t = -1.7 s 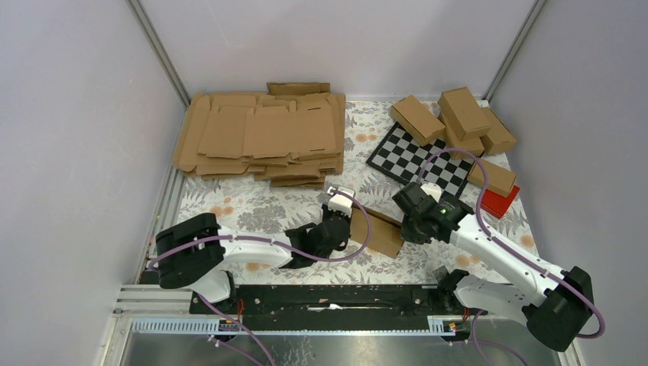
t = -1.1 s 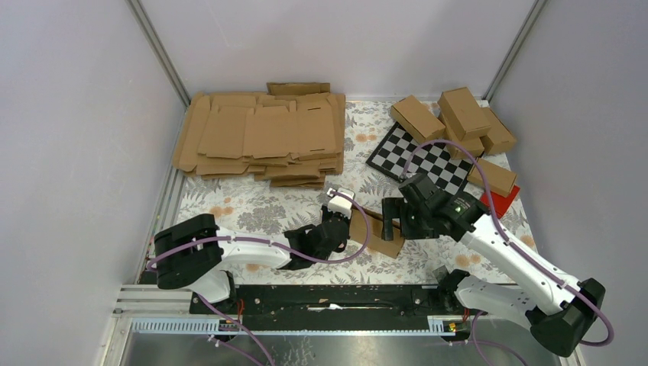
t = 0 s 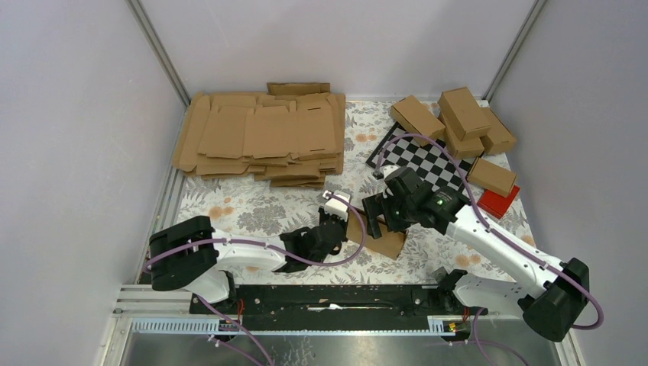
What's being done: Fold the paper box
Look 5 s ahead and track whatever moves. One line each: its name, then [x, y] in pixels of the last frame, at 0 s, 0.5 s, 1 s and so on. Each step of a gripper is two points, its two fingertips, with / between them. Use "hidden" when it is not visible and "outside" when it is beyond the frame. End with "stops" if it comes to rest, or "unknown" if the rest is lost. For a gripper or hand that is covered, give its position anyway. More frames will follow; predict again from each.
brown cardboard box: [376, 234] [361, 226] [348, 219] [346, 212] [347, 212] [347, 213] [347, 213] [347, 214] [346, 217] stops
robot's left gripper: [347, 213]/[347, 213] [343, 212]/[343, 212] [318, 198]/[318, 198] [318, 198]/[318, 198] [317, 200]/[317, 200] stops
robot's right gripper: [368, 232]/[394, 221] [362, 236]/[387, 224] [352, 225]/[377, 214] [350, 219]/[375, 204] [366, 188]/[392, 187] [370, 187]/[393, 199] [359, 185]/[383, 185] [339, 201]/[358, 189] [332, 219]/[349, 199] [333, 225]/[349, 204] [340, 230]/[357, 209]

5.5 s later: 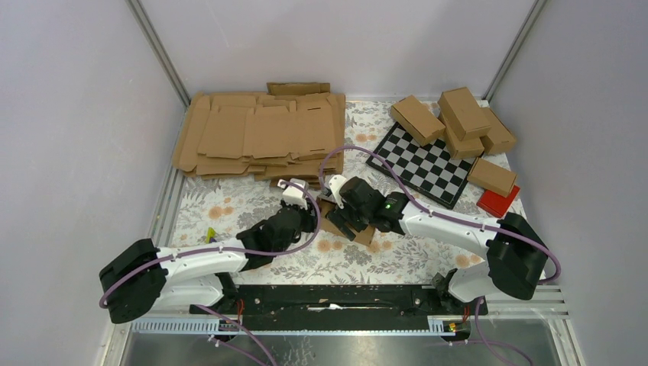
robot's left gripper: [312, 205]/[320, 207] [298, 188]/[318, 184] [309, 196]/[324, 191] [312, 203]/[319, 201] [312, 205]/[318, 203] [314, 204]/[318, 202] [315, 206]/[319, 205] [316, 207]/[320, 206] [311, 207]/[321, 205] [322, 198]/[322, 198] [320, 207]/[320, 207]
robot's right gripper: [344, 229]/[359, 209] [344, 228]/[358, 210] [344, 227]/[357, 210] [344, 226]/[357, 211] [341, 229]/[360, 208] [366, 202]/[375, 200] [372, 229]/[372, 229] [367, 228]/[367, 228] [370, 232]/[370, 232] [367, 229]/[371, 228] [349, 218]/[371, 203]

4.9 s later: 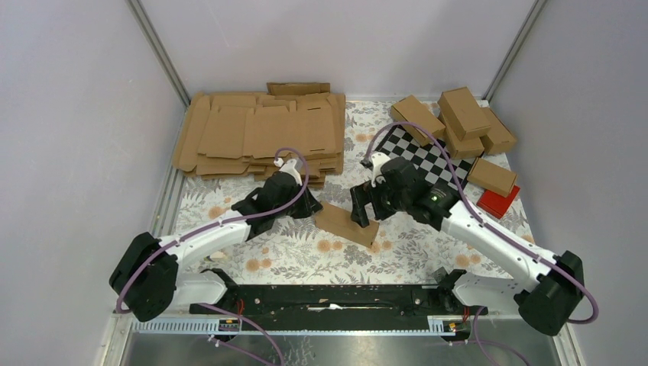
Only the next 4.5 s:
brown cardboard box: [345, 223] [346, 223] [347, 222] [374, 199] [397, 186] [420, 174] [435, 160] [436, 150] stops
robot's left gripper: [322, 207]/[322, 207] [311, 202]/[313, 202] [291, 203]/[302, 202] [283, 201]/[296, 200] [288, 201]/[300, 200] [292, 207]/[304, 205] [277, 200]/[301, 196] [247, 184]/[276, 182] [222, 188]/[249, 182] [223, 181]/[250, 176]
robot's right gripper: [352, 218]/[375, 205] [340, 227]/[359, 209] [342, 230]/[353, 218] [359, 207]/[371, 197] [416, 153]/[432, 148] [431, 156]/[454, 145] [404, 147]/[433, 144] [408, 176]/[437, 175] [423, 176]/[451, 178] [424, 174]/[452, 177]

